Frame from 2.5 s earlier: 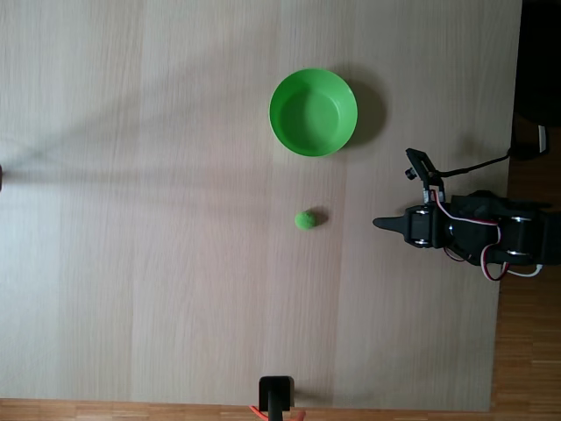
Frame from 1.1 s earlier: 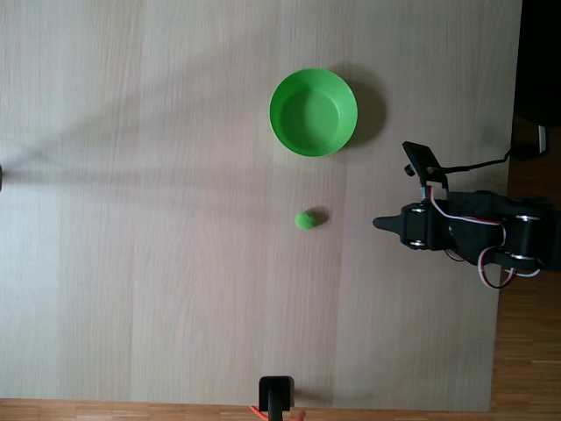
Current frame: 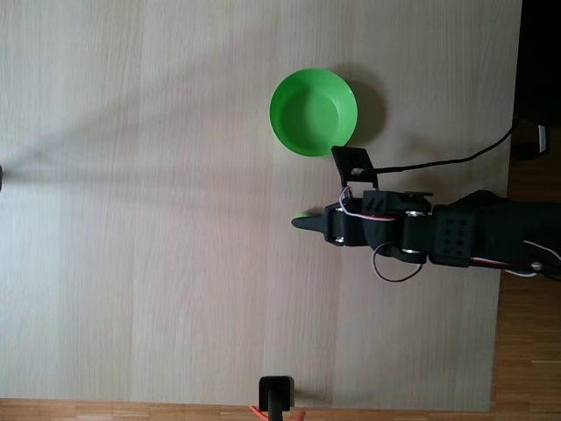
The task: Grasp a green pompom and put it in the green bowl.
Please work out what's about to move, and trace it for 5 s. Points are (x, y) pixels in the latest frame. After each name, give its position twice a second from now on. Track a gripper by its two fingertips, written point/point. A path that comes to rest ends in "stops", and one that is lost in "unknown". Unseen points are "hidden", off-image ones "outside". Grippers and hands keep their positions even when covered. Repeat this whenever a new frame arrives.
green pompom: (305, 220) (305, 220) (307, 220) (312, 220) (316, 220) hidden hidden hidden (332, 169) (332, 156) (332, 134)
gripper: (327, 219)/(294, 220) (326, 220)/(295, 220) (328, 219)/(297, 220) (328, 219)/(297, 220) (324, 212)/(306, 211) (323, 216)/(305, 216) (323, 216)/(310, 216) (322, 216)/(319, 216) (317, 196)/(314, 195) (334, 122)/(331, 121) (333, 117)/(311, 106)

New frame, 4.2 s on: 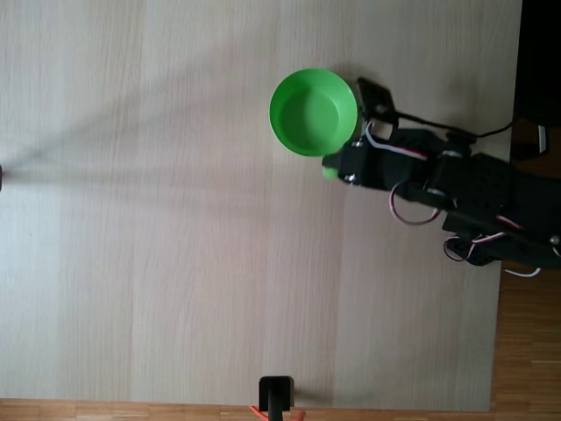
green pompom: (332, 169) (332, 147) (332, 125) (332, 103) (326, 102) stops
gripper: (327, 162)/(324, 161) (333, 117)/(330, 116) (333, 117)/(310, 106) (336, 179)/(328, 179) (360, 228)/(360, 228) (365, 241)/(365, 241) (373, 240)/(373, 240) stops

